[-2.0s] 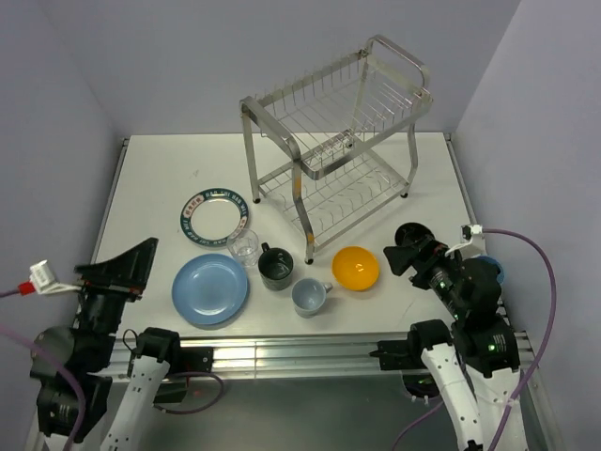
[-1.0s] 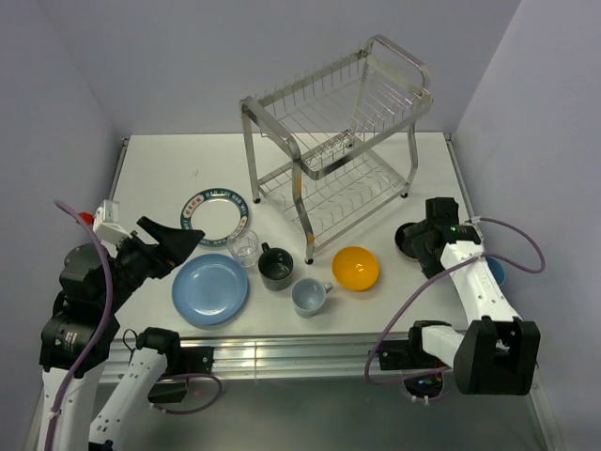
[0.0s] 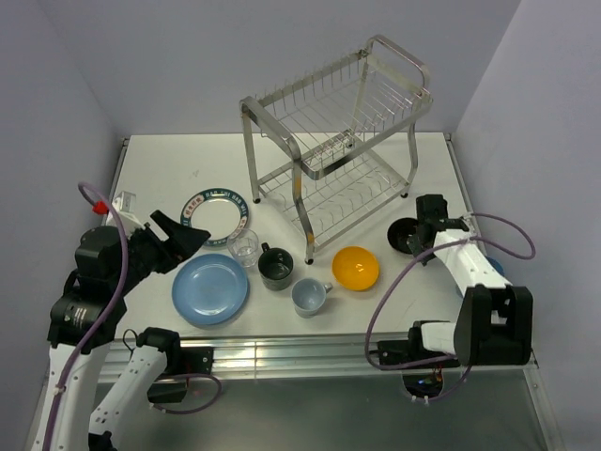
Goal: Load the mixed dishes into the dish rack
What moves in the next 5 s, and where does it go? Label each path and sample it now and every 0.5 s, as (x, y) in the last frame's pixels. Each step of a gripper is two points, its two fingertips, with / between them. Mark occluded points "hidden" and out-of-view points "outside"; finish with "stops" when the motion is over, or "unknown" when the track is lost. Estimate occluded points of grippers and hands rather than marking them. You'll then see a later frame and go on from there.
black and tan bowl: (406, 236) (347, 229) (282, 253) (247, 248) (240, 260) (240, 267) (253, 276) stops
robot's left gripper: (189, 244)/(208, 232) (206, 248)/(224, 239) (224, 256)/(239, 252) (232, 260)/(248, 256) (244, 261)/(251, 260) (242, 263)/(248, 264) (261, 271)/(264, 274) (266, 274)/(266, 277) stops
robot's right gripper: (416, 255)/(416, 255) (371, 234)/(373, 235) (311, 251)/(313, 251) (276, 245)/(278, 245) (272, 255)/(274, 254) (262, 269)/(295, 263) (272, 289)/(297, 272) (255, 300)/(276, 278) (259, 300)/(276, 279) (255, 299)/(270, 279) (256, 298)/(272, 278)

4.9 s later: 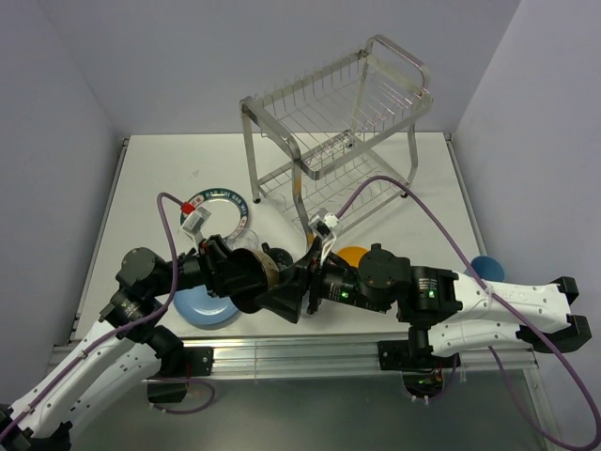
black and tan bowl: (253, 280) (260, 281) (287, 269) (339, 237) (359, 211) (355, 195) (355, 189) (361, 191) (362, 183) (362, 175) (357, 167)
robot's left gripper: (267, 273)/(267, 277) (265, 269)/(264, 281) (245, 257)/(256, 264) (240, 255)/(257, 257) (243, 256)/(258, 259) (247, 257)/(262, 261) (251, 257)/(265, 262) (254, 260)/(269, 265) (255, 261)/(269, 267) (256, 266)/(270, 272) (258, 266)/(273, 273)
robot's right gripper: (256, 298)/(272, 278) (264, 297)/(278, 278) (292, 284)/(310, 270) (337, 257)/(359, 251) (348, 222)/(373, 223) (342, 207)/(367, 205) (344, 192)/(369, 188) (353, 202)/(377, 194) (351, 200)/(372, 187) (357, 186)/(375, 175) (355, 185)/(369, 174)

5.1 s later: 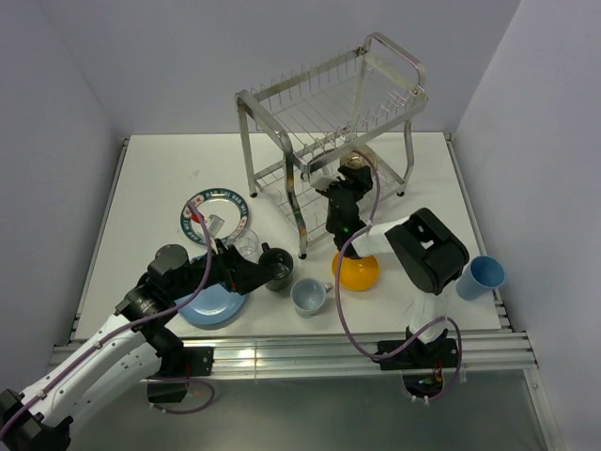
black and tan bowl: (355, 164) (345, 152) (342, 146) (342, 146) (342, 147) (345, 147) stops
robot's right gripper: (352, 177)/(367, 166) (342, 167)/(355, 154) (338, 158)/(349, 143) (340, 160)/(349, 144) (339, 160)/(350, 144) (341, 160)/(353, 145) (342, 160)/(354, 144) (346, 165)/(358, 149) (341, 164)/(356, 144) (338, 160)/(353, 139) (340, 152)/(356, 133)

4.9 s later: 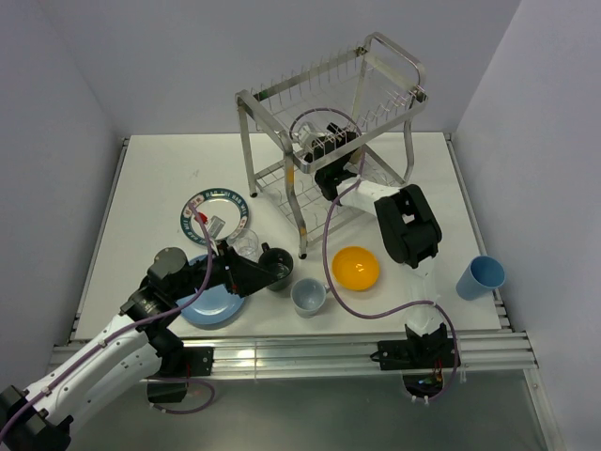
robot's left gripper: (266, 268)/(276, 276) (266, 269)/(277, 276) (268, 269)/(278, 276) (264, 269)/(275, 275) (261, 272)/(271, 277) (259, 278)/(272, 280) stops
robot's right gripper: (339, 153)/(355, 134) (343, 148)/(359, 128) (352, 143)/(369, 124) (343, 156)/(360, 136) (344, 187)/(362, 168) (357, 206)/(379, 188) (365, 224)/(397, 215) (376, 261)/(407, 273) (367, 274)/(389, 284) (373, 277)/(374, 277) (395, 235)/(395, 235)

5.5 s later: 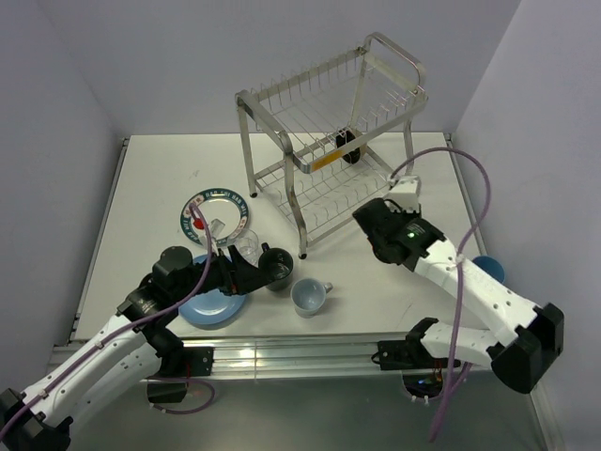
orange bowl: hidden (393, 212) (381, 192) (367, 182) (358, 165) (348, 153) (338, 148) (333, 149) stops
robot's right gripper: (418, 228)/(418, 228) (409, 213)/(409, 213) (391, 185)/(391, 185) (368, 172)/(368, 172) (361, 163)/(361, 163) (348, 143)/(348, 143) (340, 138)/(340, 138) (338, 137)/(338, 137) (335, 139)/(335, 139) (330, 148)/(339, 137) (337, 165)/(348, 150)

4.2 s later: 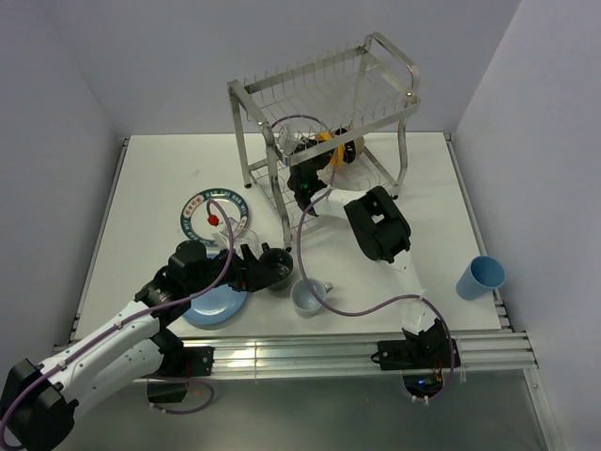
robot's left gripper: (266, 274)/(281, 276) (266, 273)/(281, 275) (261, 271)/(277, 273) (244, 263)/(265, 261) (236, 267)/(258, 263) (235, 273)/(258, 266) (231, 262)/(256, 249) (264, 284)/(289, 278) (277, 305)/(303, 294) (287, 304)/(298, 299) (297, 305)/(299, 305)
robot's right gripper: (335, 140)/(335, 140) (331, 156)/(342, 141) (344, 174)/(355, 158) (355, 193)/(369, 179) (342, 225)/(363, 213) (335, 253)/(362, 245) (335, 254)/(364, 255) (325, 264)/(350, 269) (350, 263)/(366, 272) (348, 267)/(367, 276) (347, 281)/(363, 289)

